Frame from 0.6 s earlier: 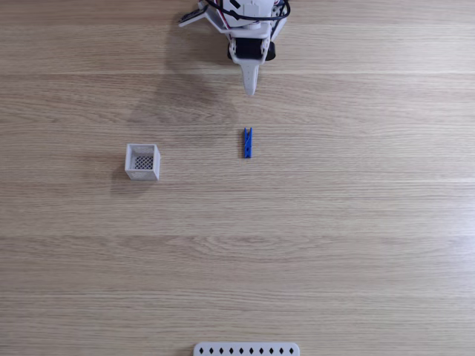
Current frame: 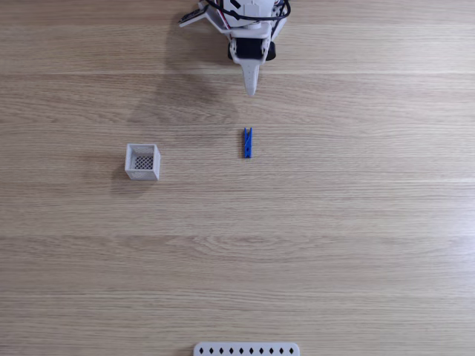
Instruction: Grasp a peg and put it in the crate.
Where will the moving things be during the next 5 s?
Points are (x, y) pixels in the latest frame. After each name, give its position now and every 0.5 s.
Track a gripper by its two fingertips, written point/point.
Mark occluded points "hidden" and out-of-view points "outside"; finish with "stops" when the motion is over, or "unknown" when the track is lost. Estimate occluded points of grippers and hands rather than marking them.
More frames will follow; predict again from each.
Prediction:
blue clothes peg: (248, 142) (248, 142) (248, 142) (248, 142) (248, 142) (246, 144) (236, 151) (226, 158) (204, 165) (131, 168) (130, 162)
gripper: (253, 91)/(253, 91) (252, 92)/(252, 92) (244, 118)/(244, 118) (241, 121)/(247, 120) (248, 138)/(269, 135) (237, 138)/(259, 137) (236, 136)/(256, 135) (236, 139)/(239, 139) (208, 159)/(212, 160) (142, 161)/(145, 163) (141, 157)/(144, 159)

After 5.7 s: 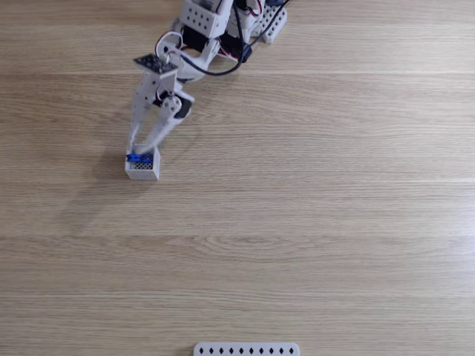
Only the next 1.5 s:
gripper: (140, 148)/(143, 150) (235, 136)/(235, 136) (251, 90)/(251, 90) (249, 96)/(249, 96)

